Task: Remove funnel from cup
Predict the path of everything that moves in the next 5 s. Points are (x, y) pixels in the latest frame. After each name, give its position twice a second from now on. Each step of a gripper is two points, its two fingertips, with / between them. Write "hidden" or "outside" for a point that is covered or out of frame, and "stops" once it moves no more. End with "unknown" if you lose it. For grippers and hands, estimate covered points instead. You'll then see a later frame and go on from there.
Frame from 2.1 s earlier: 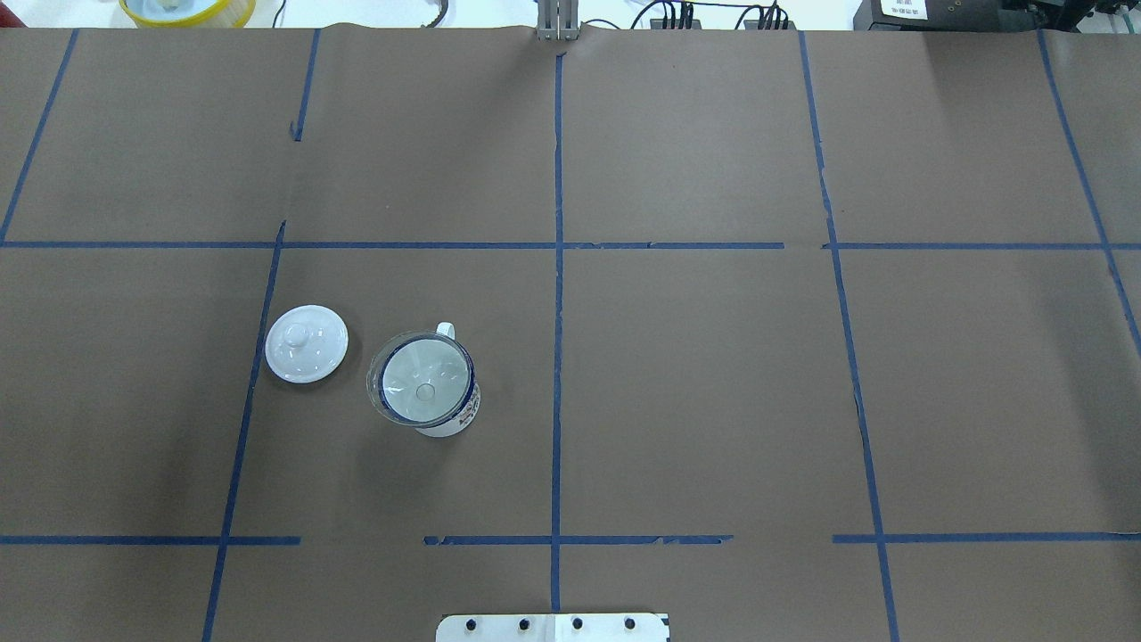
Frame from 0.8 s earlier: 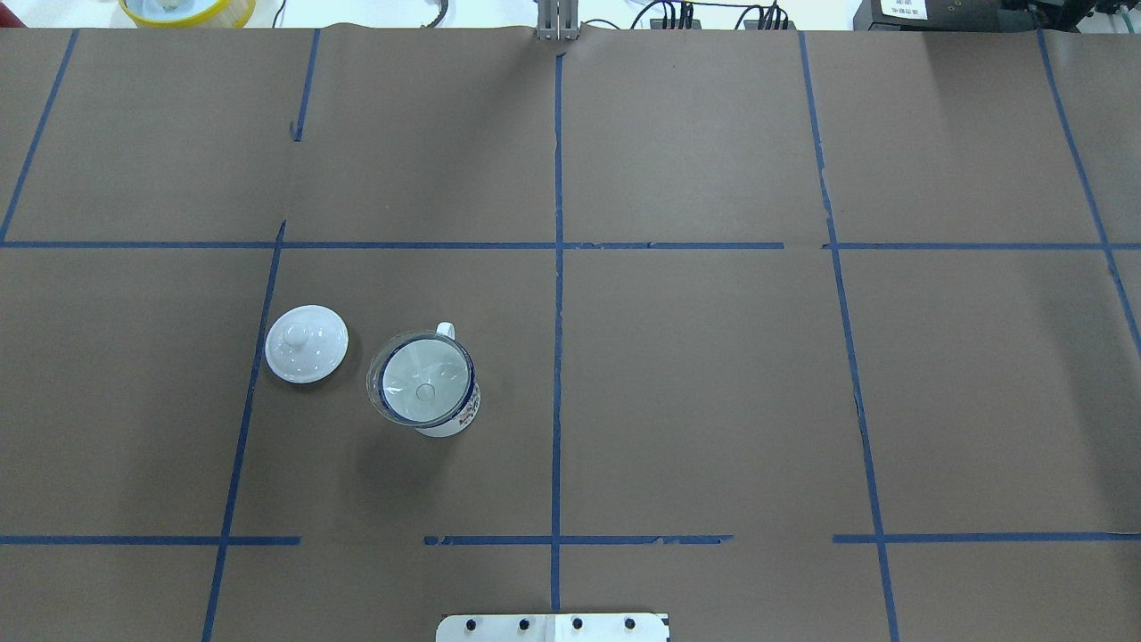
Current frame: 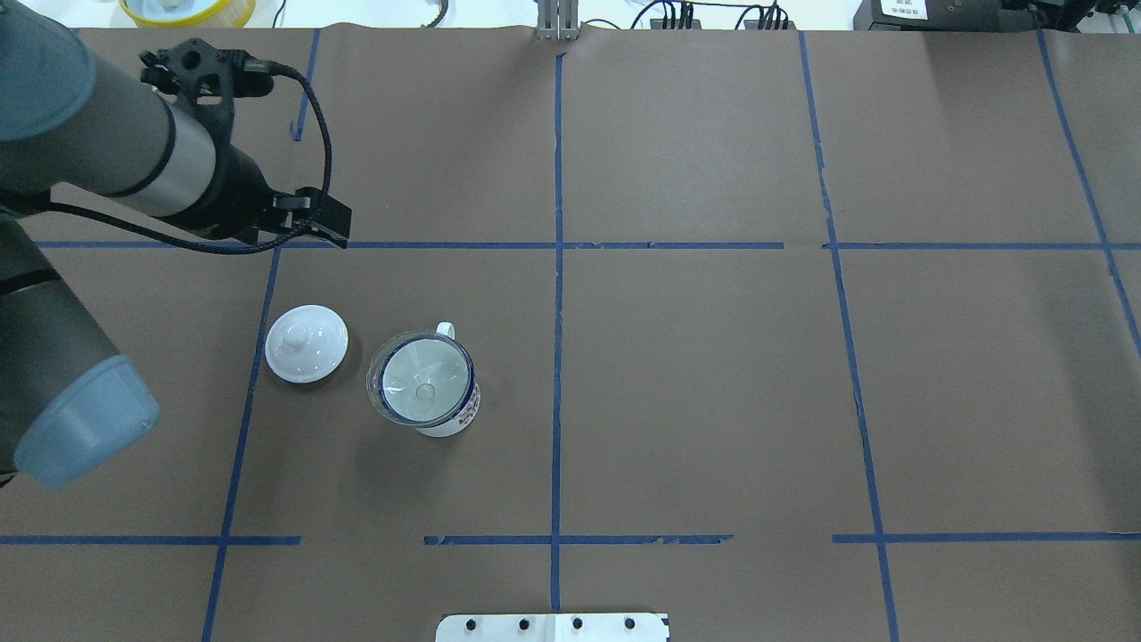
clear funnel: (421, 380) (421, 380) (421, 380) (419, 377) (414, 372) (401, 357) (343, 267) (308, 153) (346, 78) (354, 114) (343, 153)
robot's left gripper: (267, 241)/(348, 245) (378, 326)/(458, 326) (416, 356)/(480, 358) (444, 368)/(477, 369) (460, 368)/(464, 368) (459, 362)/(463, 362) (387, 248)/(391, 248) (355, 101)/(359, 99) (366, 27)/(368, 24) (356, 70)/(357, 67) (325, 112)/(326, 109)

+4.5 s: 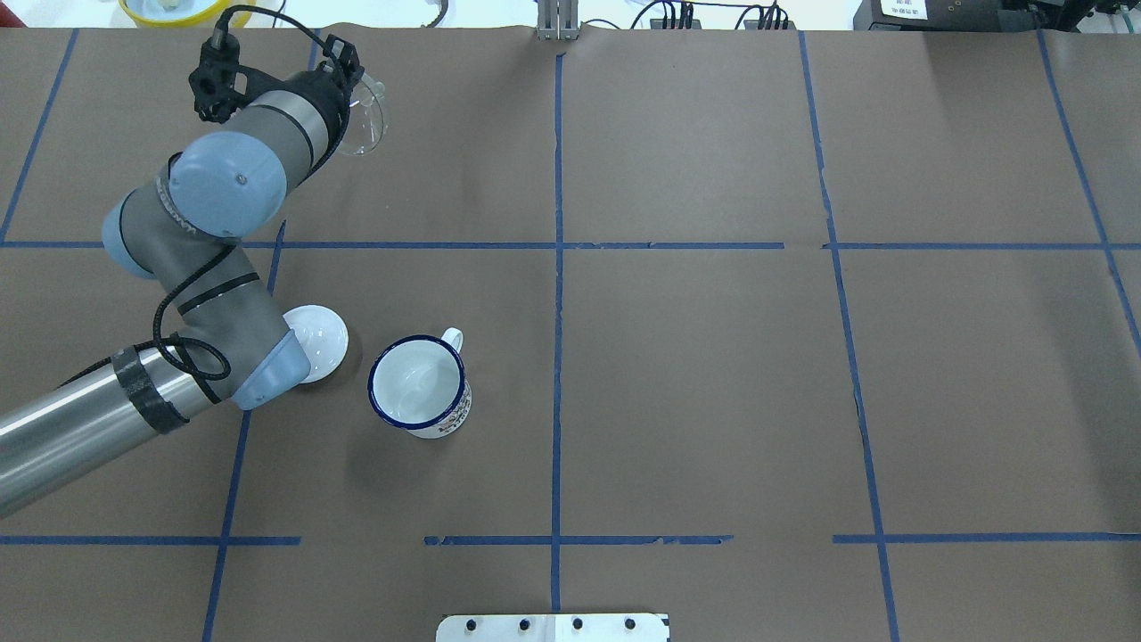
clear funnel: (355, 116) (342, 155) (333, 183) stops
robot's left gripper: (354, 72)/(354, 69) (325, 116)/(325, 113) (335, 151)/(336, 148) (334, 169)/(342, 138) (317, 195)/(347, 147) (278, 247)/(333, 217) (273, 300)/(338, 296) (258, 300)/(323, 309) (263, 302)/(322, 311) (265, 307)/(319, 315) (269, 311)/(317, 318)

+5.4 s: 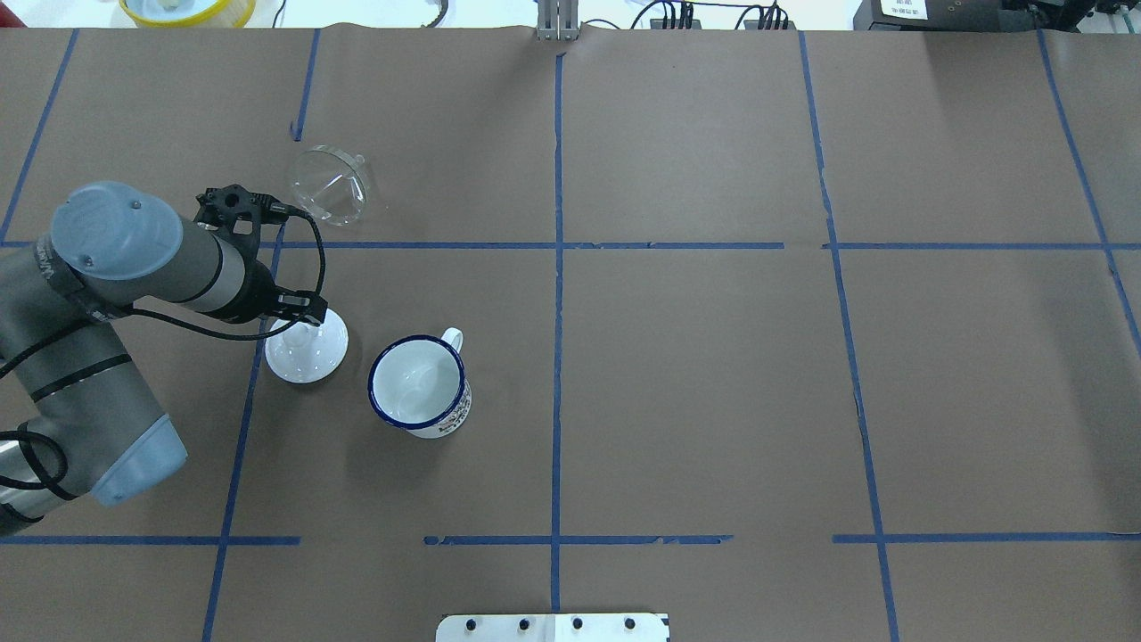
white round lid: (307, 344) (307, 344) (307, 344) (307, 344) (303, 345) (302, 346) (326, 343) (375, 352) (411, 352) (414, 360) (414, 367)
robot's left gripper: (271, 312)/(317, 319) (273, 315)/(320, 321) (280, 326)/(324, 332) (283, 329)/(322, 335) (284, 333)/(310, 337) (274, 330)/(300, 334) (273, 308)/(305, 310) (355, 344)/(387, 340) (390, 336)/(420, 331) (391, 340)/(421, 335) (390, 355)/(420, 351)

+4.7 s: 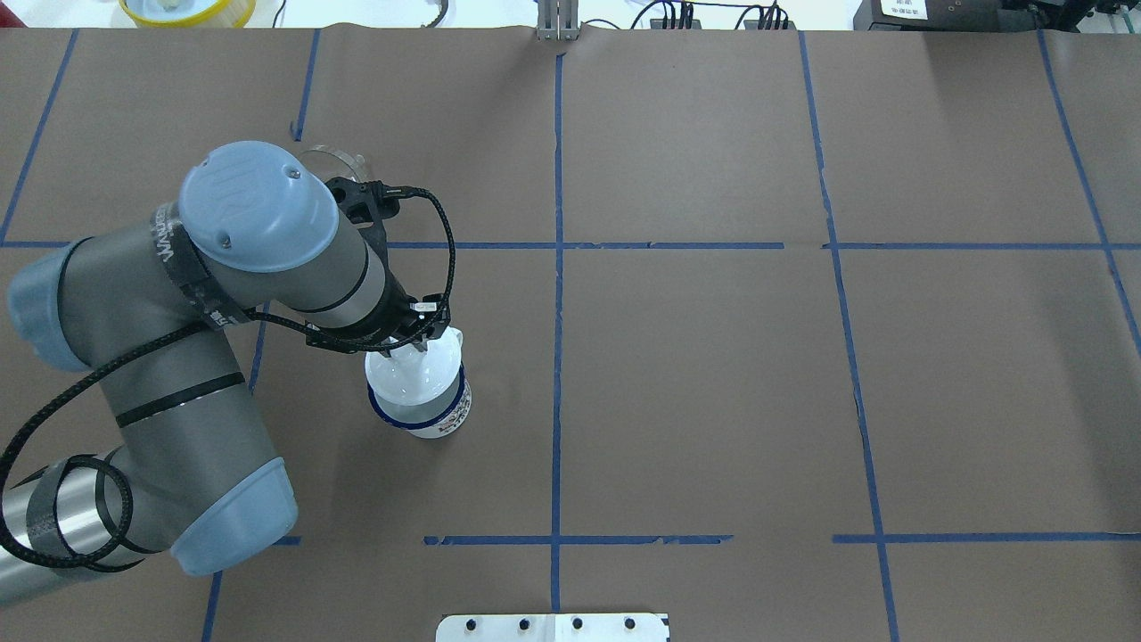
white round lid: (414, 364) (414, 368) (415, 373) (415, 378) (415, 380) stops
robot's left gripper: (391, 347)/(421, 342) (390, 356)/(420, 352) (390, 358)/(420, 354) (392, 363)/(422, 359) (393, 366)/(422, 363) stops

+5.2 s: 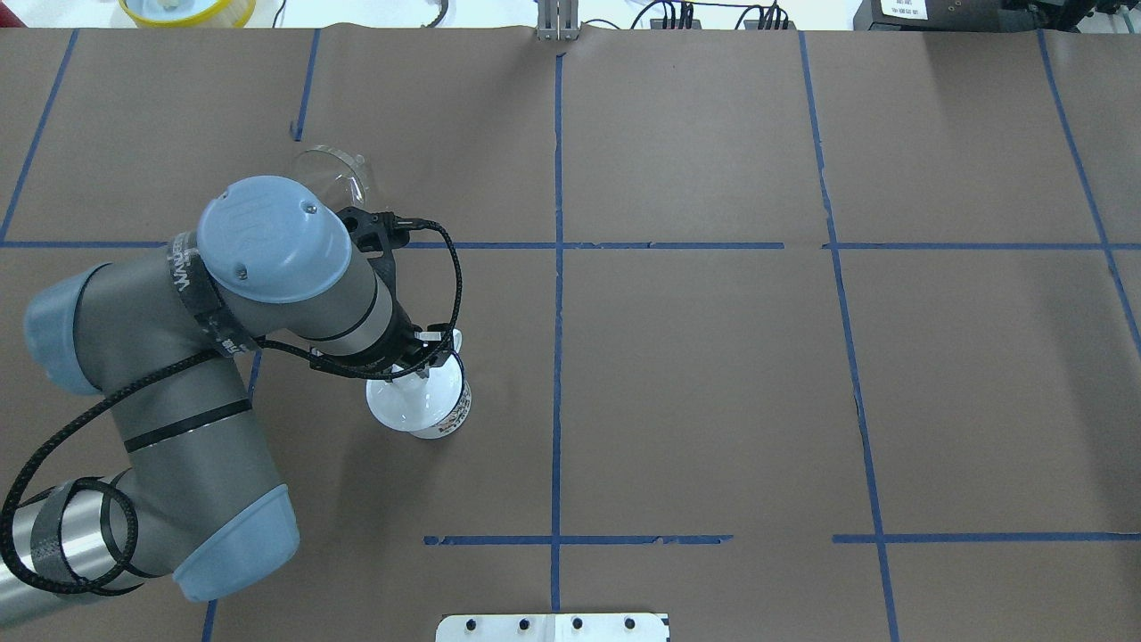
robot's left gripper: (393, 373)/(423, 370) (394, 373)/(424, 370) (394, 372)/(423, 369) (390, 366)/(420, 364) (387, 358)/(417, 356) (387, 358)/(416, 355) (381, 358)/(421, 355) (360, 357)/(438, 351) (350, 318)/(428, 309) (259, 203)/(337, 202) (26, 124)/(105, 142)

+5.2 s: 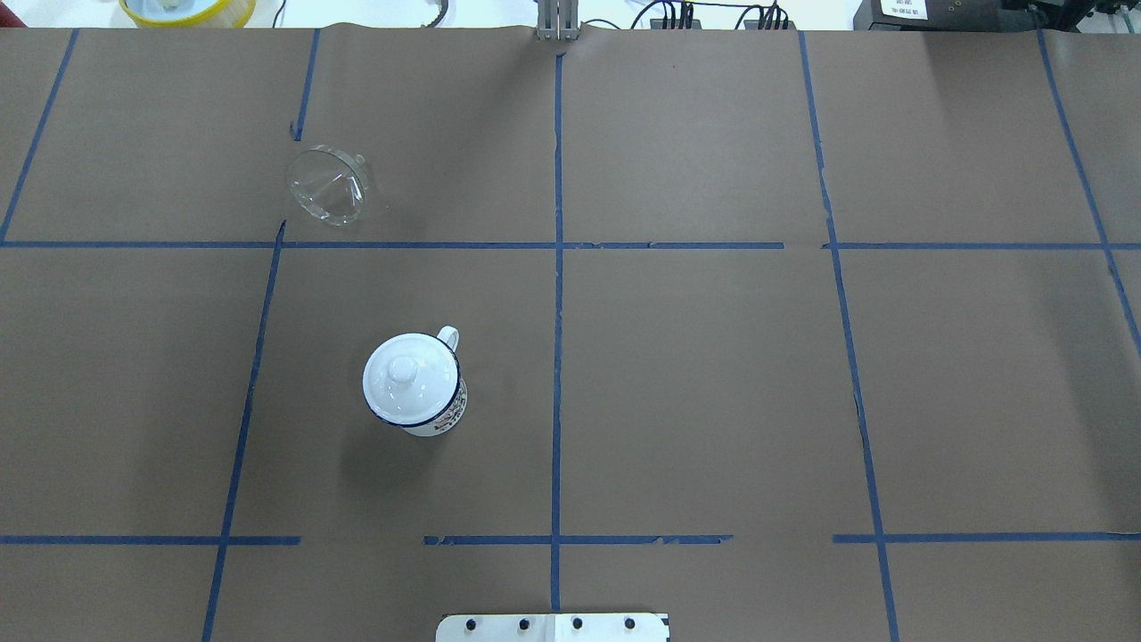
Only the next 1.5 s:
robot's left gripper: outside/(2, 128) outside outside outside

